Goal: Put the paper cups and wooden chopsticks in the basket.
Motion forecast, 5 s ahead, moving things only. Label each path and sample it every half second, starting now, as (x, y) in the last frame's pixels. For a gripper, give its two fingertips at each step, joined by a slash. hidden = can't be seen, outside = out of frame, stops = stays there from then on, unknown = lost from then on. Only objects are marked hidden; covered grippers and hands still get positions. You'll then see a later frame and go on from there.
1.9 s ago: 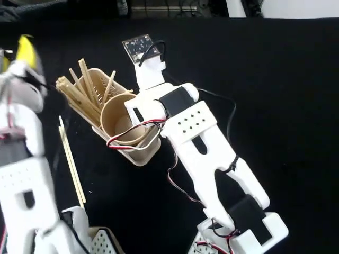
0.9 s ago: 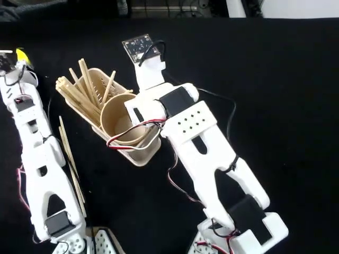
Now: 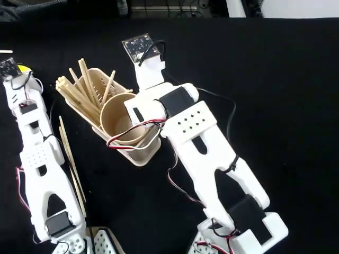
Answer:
wooden chopstick: (73, 159) (73, 159) (73, 159) (73, 159) (69, 158) (58, 151) (26, 99) (47, 64) (87, 91) (90, 97) (90, 97)
wooden chopstick: (73, 171) (73, 171) (73, 171) (73, 171) (69, 172) (64, 173) (63, 173) hidden (63, 173) hidden (62, 173)
bundle of wooden chopsticks: (88, 102) (91, 99) (93, 96) (94, 96) (94, 96) (94, 96) (94, 96) (94, 96) (91, 100) stops
left gripper: (17, 65)/(12, 67) (16, 74)/(11, 75) (35, 96)/(26, 96) (63, 116)/(50, 119) (61, 135)/(63, 135) (49, 124)/(48, 123) (10, 69)/(9, 72) (37, 51)/(29, 52) (85, 75)/(72, 77) (89, 95)/(60, 98) (58, 135)/(41, 136)

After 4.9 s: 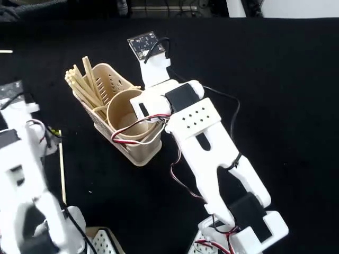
wooden chopstick: (90, 97) (90, 97) (90, 97) (90, 97) (90, 98) (90, 97) (95, 94) (99, 92) stops
wooden chopstick: (63, 173) (59, 173) hidden (50, 73) (71, 84) (93, 94) (98, 92) (102, 91) stops
beige plastic basket: (120, 115) (120, 115) (120, 115) (120, 115) (120, 115) (121, 115) (125, 114) (128, 113) stops
stack of brown paper cups: (131, 116) (131, 116) (131, 116) (131, 116) (131, 116) (132, 116) (135, 112) (137, 110) stops
bundle of wooden chopsticks: (92, 98) (92, 98) (92, 98) (92, 98) (92, 98) (93, 98) (98, 94) (102, 91) stops
left gripper: (57, 132)/(38, 133) (60, 147)/(53, 147) (13, 111)/(11, 115) (37, 73)/(30, 77) (71, 76)/(51, 81) (94, 92)/(64, 99) (78, 123)/(61, 126) (65, 147)/(58, 147) (65, 146)/(59, 146) (67, 146)/(60, 146) (69, 154)/(63, 154)
right gripper: (146, 110)/(152, 105) (146, 110)/(152, 105) (146, 110)/(152, 105) (146, 110)/(152, 105) (146, 110)/(152, 105) (147, 108)/(154, 103) (153, 99)/(165, 93) (171, 100)/(186, 94) (226, 133)/(233, 132) (222, 142)/(228, 141) (226, 152)/(232, 151)

